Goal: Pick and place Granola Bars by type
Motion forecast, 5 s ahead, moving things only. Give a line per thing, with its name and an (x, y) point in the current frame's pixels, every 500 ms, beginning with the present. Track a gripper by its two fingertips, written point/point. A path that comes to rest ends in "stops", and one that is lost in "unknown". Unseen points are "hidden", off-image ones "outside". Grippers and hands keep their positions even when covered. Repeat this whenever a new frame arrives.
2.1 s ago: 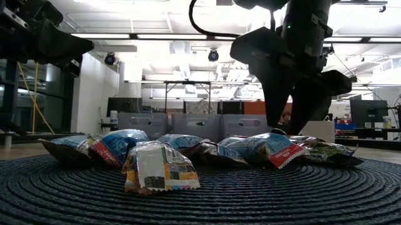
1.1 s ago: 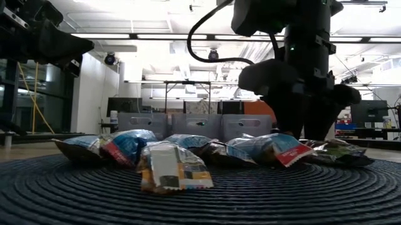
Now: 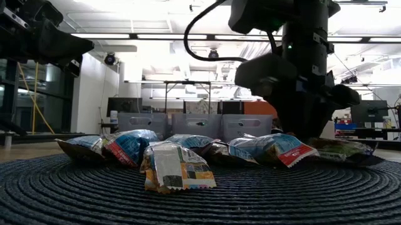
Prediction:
green granola bar: (335, 150) (305, 117) (251, 64) (197, 27) (169, 27) (161, 59) (155, 78) (149, 96) (149, 104) (151, 108) (152, 110)
right gripper: (297, 155)/(306, 154) (276, 122)/(288, 121) (235, 67)/(248, 65) (187, 24)/(200, 25) (165, 19)/(172, 24) (161, 52)/(167, 55) (155, 71)/(161, 73) (150, 90)/(155, 92) (149, 99)/(154, 101) (150, 104)/(154, 106) (149, 104)/(155, 106)

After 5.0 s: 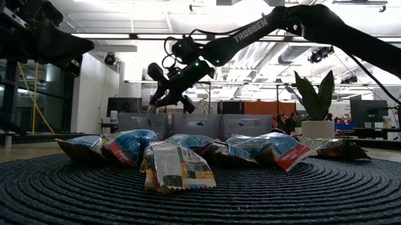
green granola bar: (152, 110) (152, 114) (147, 121) (144, 125) stops
right gripper: (149, 104)/(155, 106) (149, 104)/(155, 108) (145, 103)/(153, 109) (141, 97)/(150, 106) (142, 68)/(149, 78) (140, 29)/(147, 45) (153, 25)/(166, 43) (179, 35)/(198, 51) (247, 53)/(265, 59) (274, 82)/(292, 88) (291, 111)/(311, 122)

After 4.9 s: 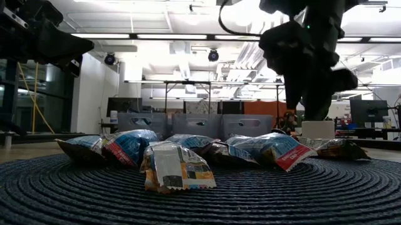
brown granola bar: (331, 149) (331, 149) (331, 149) (328, 149) (327, 149) (327, 149) (321, 137) (287, 84) (253, 31) (230, 16) (210, 9)
blue and red granola bar: (248, 147) (248, 147) (248, 147) (245, 147) (244, 147) (244, 147) (243, 147) (240, 147) (237, 147) stops
blue and red granola bar: (276, 151) (276, 151) (275, 151) (272, 151) (271, 151) (271, 151) (270, 151) (265, 151) (260, 151) stops
yellow and white granola bar: (177, 167) (177, 167) (176, 167) (169, 167) (167, 167) (167, 167) (165, 168) (154, 168) (144, 169) stops
right gripper: (291, 109)/(311, 121) (292, 124)/(310, 134) (289, 132)/(309, 141) (289, 141)/(308, 149) (289, 146)/(307, 152) (295, 148)/(305, 152) (294, 139)/(300, 141) (272, 82)/(280, 86) (250, 25)/(260, 31) (229, 10)/(238, 16) (209, 5)/(217, 10)

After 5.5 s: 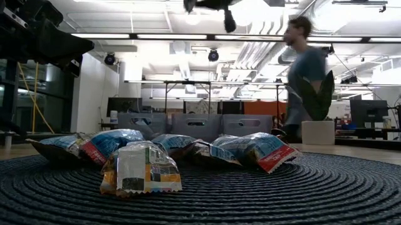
brown granola bar: (190, 3) (186, 62) (197, 98) (205, 119) (203, 124) (199, 130) stops
right gripper: (189, 0)/(195, 4) (187, 58)/(192, 63) (195, 94)/(200, 99) (203, 114)/(209, 116) (202, 114)/(210, 117) (199, 114)/(211, 119) (197, 87)/(204, 95) (198, 33)/(203, 39) (203, 15)/(208, 21) (214, 52)/(225, 60) (226, 90)/(242, 98)

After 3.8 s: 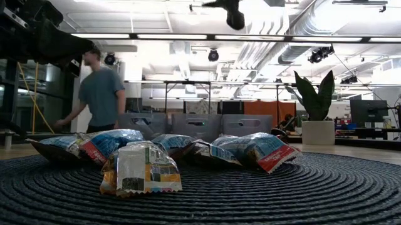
blue and red granola bar: (237, 147) (237, 147) (237, 147) (237, 147) (237, 147) (237, 147) (237, 148) (237, 148) (234, 145) (218, 122) (182, 71)
blue and red granola bar: (259, 151) (259, 151) (259, 151) (259, 151) (259, 151) (259, 151) (259, 151) (259, 151) (255, 150) (247, 148) (252, 150)
yellow and white granola bar: (142, 169) (142, 169) (142, 169) (142, 169) (142, 169) (142, 169) (142, 169) (140, 170) (133, 170) (127, 171) (127, 171)
right gripper: (198, 0)/(202, 6) (209, 38)/(218, 44) (221, 75)/(235, 83) (232, 112)/(252, 121) (225, 119)/(244, 126) (220, 131)/(242, 139) (221, 139)/(246, 146) (224, 145)/(247, 152) (226, 144)/(238, 147) (199, 119)/(217, 120) (165, 66)/(185, 66)

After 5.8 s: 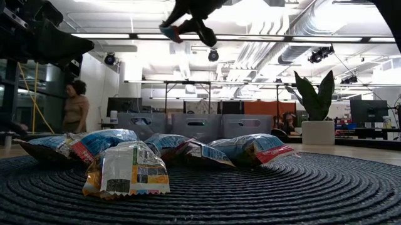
blue and red granola bar: (171, 33) (201, 61) (237, 84) (241, 103) (245, 122) (246, 130) stops
right gripper: (162, 26)/(174, 32) (193, 55)/(204, 58) (229, 83)/(237, 82) (232, 100)/(242, 100) (236, 117)/(246, 118) (233, 117)/(248, 119) (228, 97)/(238, 100) (216, 59)/(223, 68) (205, 24)/(211, 38) (202, 3)/(206, 8) outside

